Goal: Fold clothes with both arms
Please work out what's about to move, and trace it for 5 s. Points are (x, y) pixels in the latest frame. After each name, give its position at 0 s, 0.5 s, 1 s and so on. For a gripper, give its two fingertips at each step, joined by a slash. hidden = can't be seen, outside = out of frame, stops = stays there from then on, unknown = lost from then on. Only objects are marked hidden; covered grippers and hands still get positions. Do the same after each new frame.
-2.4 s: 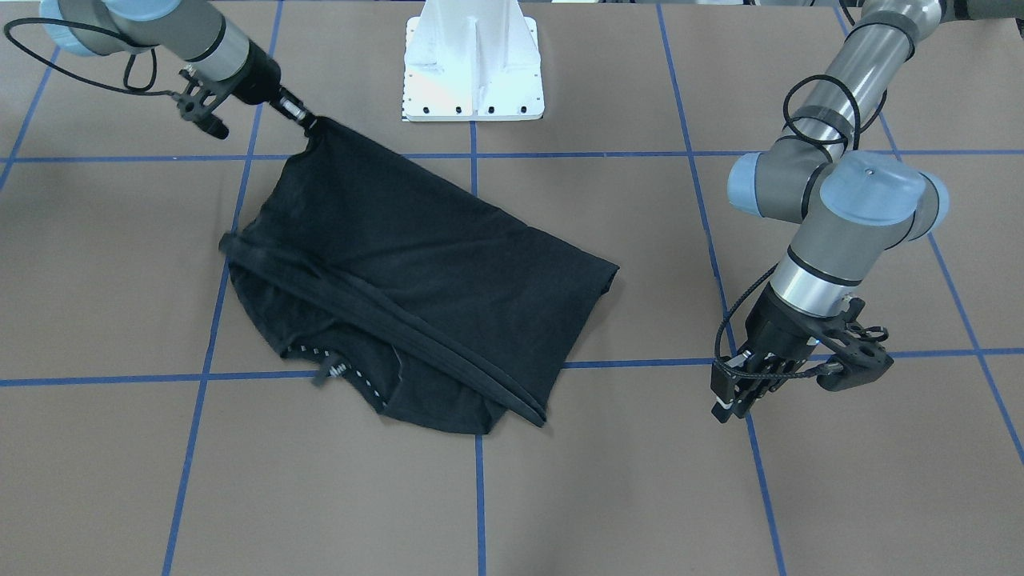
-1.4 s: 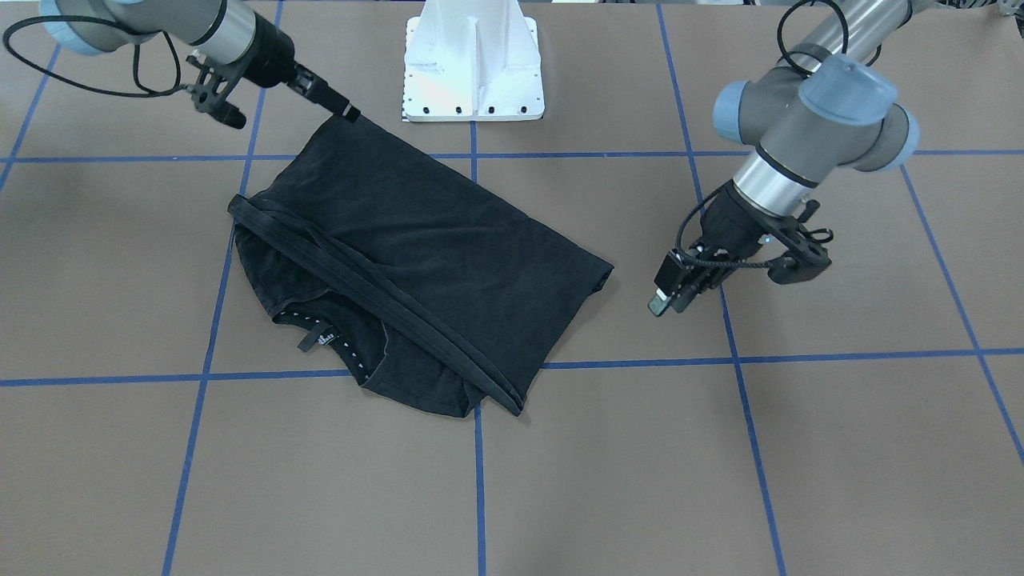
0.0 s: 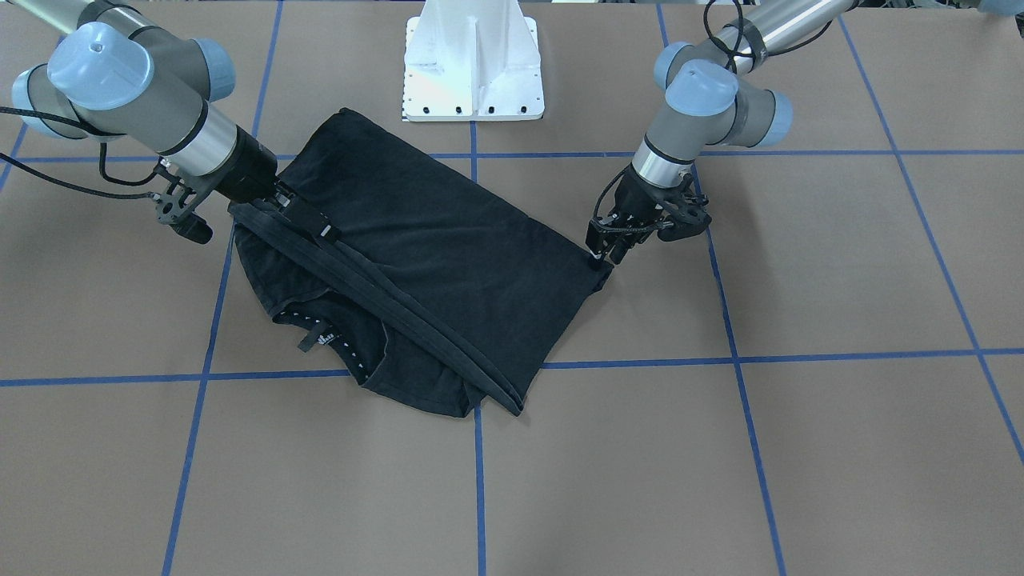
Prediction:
black T-shirt: (410, 272) (416, 275) (422, 278) (434, 298) (450, 335) (467, 372) stops
robot's left gripper: (611, 263)/(590, 268) (600, 266)/(592, 268) (603, 274)/(603, 274) (628, 341)/(627, 341) (607, 459)/(607, 459) (591, 520)/(590, 520) (628, 520)/(597, 526) (688, 442)/(635, 444) (707, 405)/(655, 405) stops
robot's right gripper: (336, 238)/(305, 213) (332, 241)/(301, 215) (327, 245)/(296, 219) (321, 248)/(291, 222) (313, 252)/(284, 226) (303, 261)/(276, 235) (335, 266)/(305, 241) (413, 243)/(370, 226) (432, 208)/(381, 210) (439, 201)/(401, 207) (442, 211)/(413, 217)

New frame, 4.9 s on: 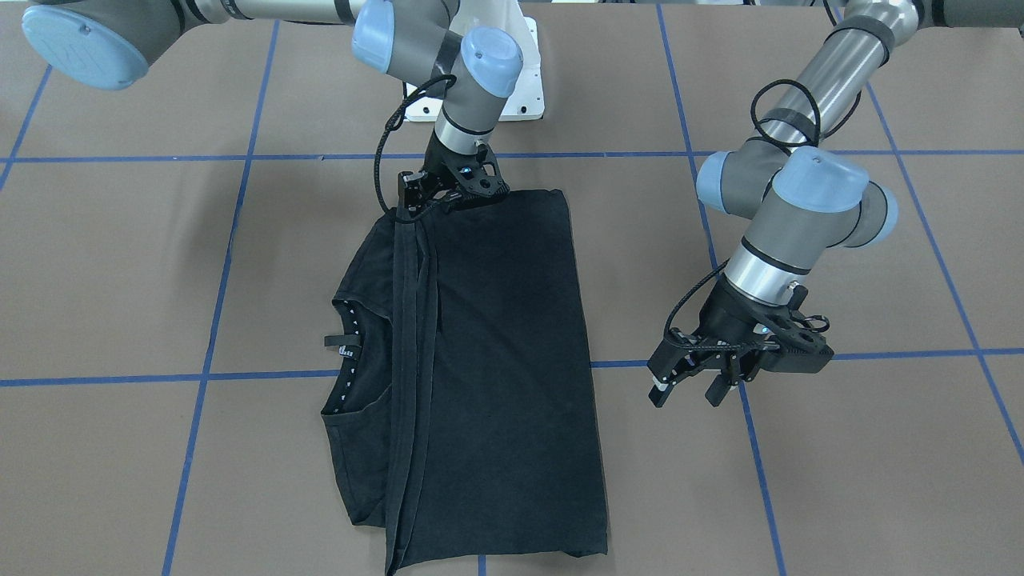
black T-shirt: (470, 376) (470, 376) (469, 372) (463, 361) (458, 353) stops
robot's right gripper: (444, 210)/(412, 217) (435, 210)/(407, 215) (425, 210)/(405, 214) (407, 199)/(407, 199) (375, 183)/(374, 183) (390, 207)/(361, 200) (390, 215)/(354, 197) (381, 220)/(351, 200) stops

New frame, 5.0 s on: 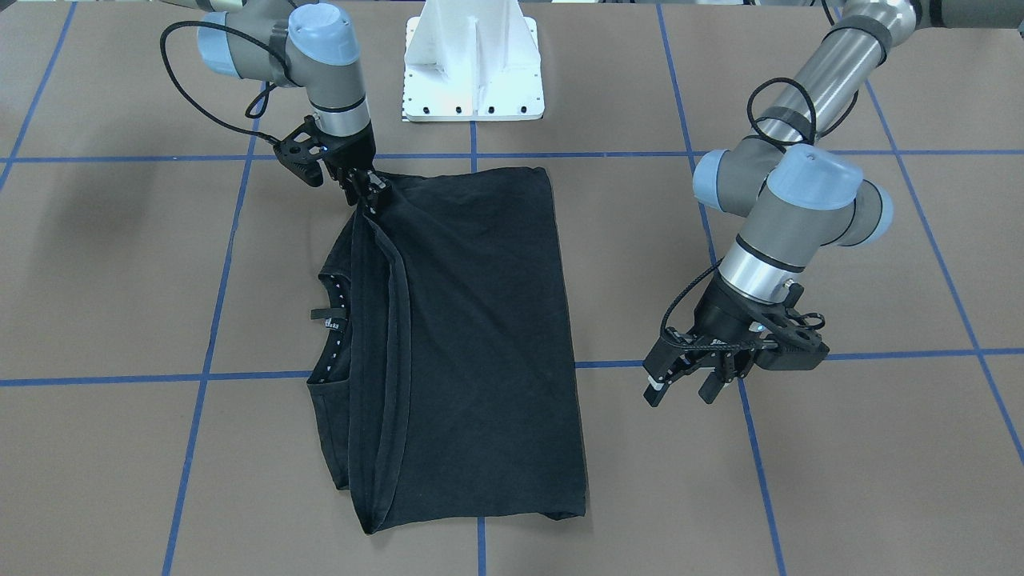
black T-shirt: (454, 347) (454, 347) (453, 345) (451, 342) (450, 341) (450, 341) (450, 341) (450, 341) (450, 341) (450, 340) (453, 326)
robot's left gripper: (702, 401)/(652, 403) (702, 400)/(651, 402) (690, 379)/(643, 381) (643, 259)/(607, 254) (593, 205)/(561, 203) (568, 182)/(536, 181) (554, 177)/(524, 178) (544, 181)/(526, 183) (544, 181)/(527, 183) (542, 181)/(528, 183) (532, 177)/(532, 177)
robot's right gripper: (376, 220)/(353, 203) (368, 213)/(366, 211) (371, 206)/(369, 205) (363, 198)/(361, 197) stops

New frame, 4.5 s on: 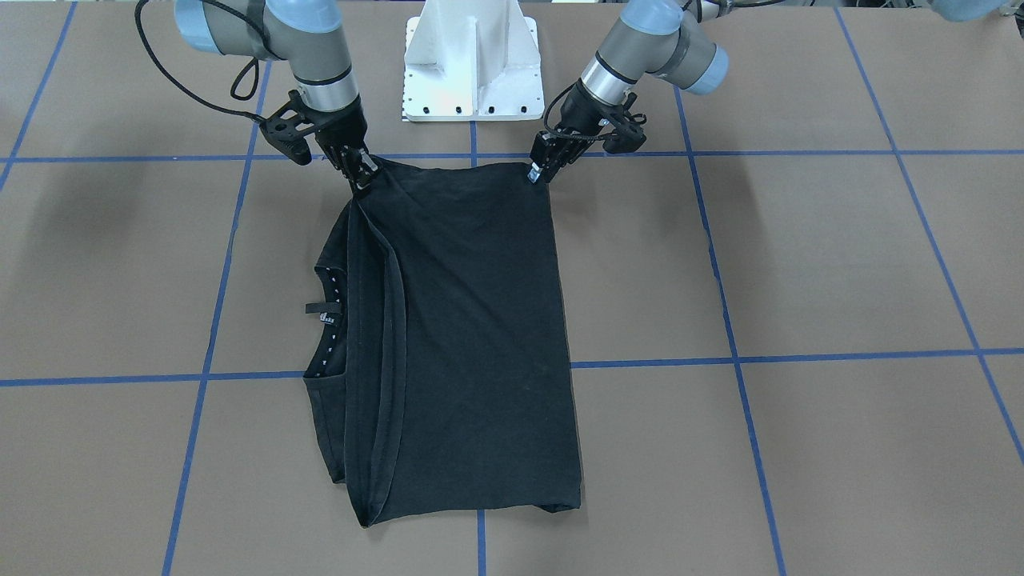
black T-shirt: (450, 341) (453, 327) (455, 313) (458, 308) (458, 335) (459, 362) (460, 374) (460, 379) stops
robot's left gripper: (542, 181)/(528, 183) (533, 178)/(532, 178) (537, 154)/(536, 154) (534, 126)/(534, 126) (542, 179)/(542, 179) (580, 270)/(580, 270) (601, 343)/(601, 343) (629, 417)/(623, 421) (665, 433)/(631, 450) (693, 415)/(653, 422) (737, 393)/(693, 392)
robot's right gripper: (363, 197)/(361, 195) (363, 196)/(362, 195) (360, 192)/(358, 190) (354, 167)/(352, 166) (349, 219)/(348, 217) (348, 309)/(346, 307) (367, 403)/(366, 401) (372, 480)/(354, 458) (361, 490)/(321, 447) (423, 406)/(380, 380) (476, 351)/(463, 348)

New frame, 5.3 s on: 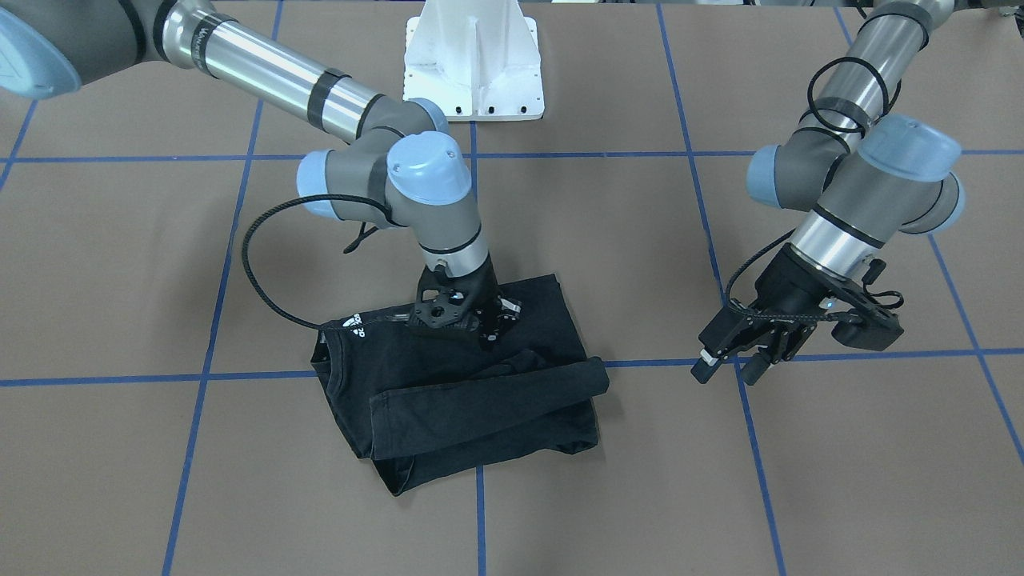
robot's left gripper: (742, 382)/(698, 379) (741, 378)/(697, 375) (740, 377)/(696, 373) (744, 366)/(700, 361) (746, 347)/(703, 339) (750, 343)/(708, 335) (783, 344)/(740, 336) (797, 345)/(754, 337) (803, 335)/(760, 327) (804, 326)/(762, 316) (803, 325)/(761, 316)
robot's right gripper: (486, 347)/(486, 347) (501, 354)/(501, 354) (511, 376)/(511, 376) (521, 431)/(521, 431) (537, 492)/(537, 492) (549, 425)/(549, 425) (534, 371)/(534, 371) (548, 405)/(548, 405) (556, 467)/(556, 467) (549, 465)/(549, 465) (470, 436)/(470, 436)

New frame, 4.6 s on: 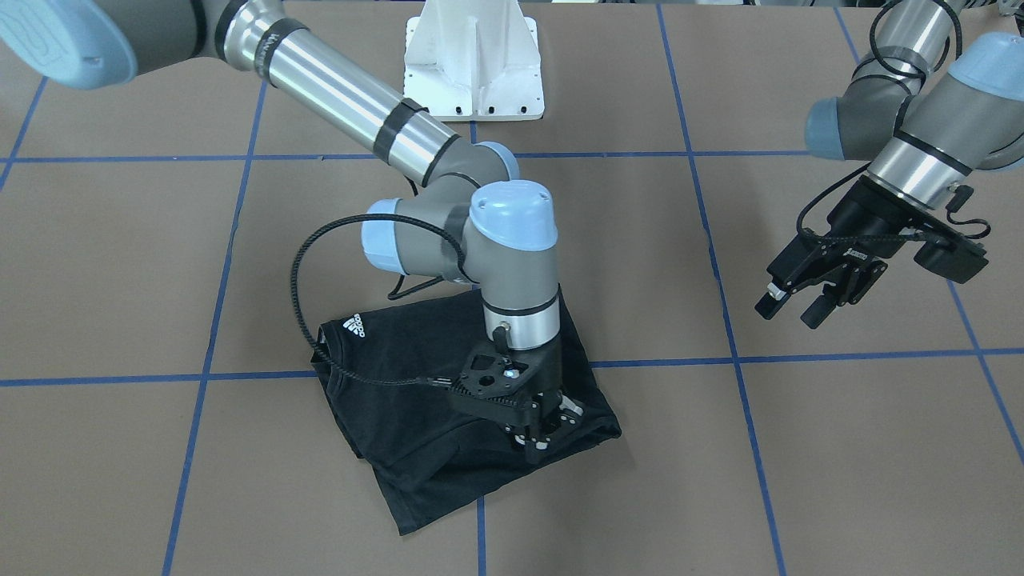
robot's left gripper: (804, 325)/(762, 316) (802, 325)/(760, 316) (800, 325)/(758, 317) (801, 324)/(759, 315) (801, 324)/(759, 315) (831, 329)/(782, 320) (917, 311)/(859, 297) outside/(960, 254) outside/(1008, 217) outside/(1022, 193) outside
robot's right gripper: (535, 460)/(535, 460) (460, 434)/(460, 434) (445, 440)/(445, 440) (466, 486)/(466, 486) (430, 511)/(430, 511) (246, 470)/(246, 470) (9, 431)/(2, 433) outside outside outside outside

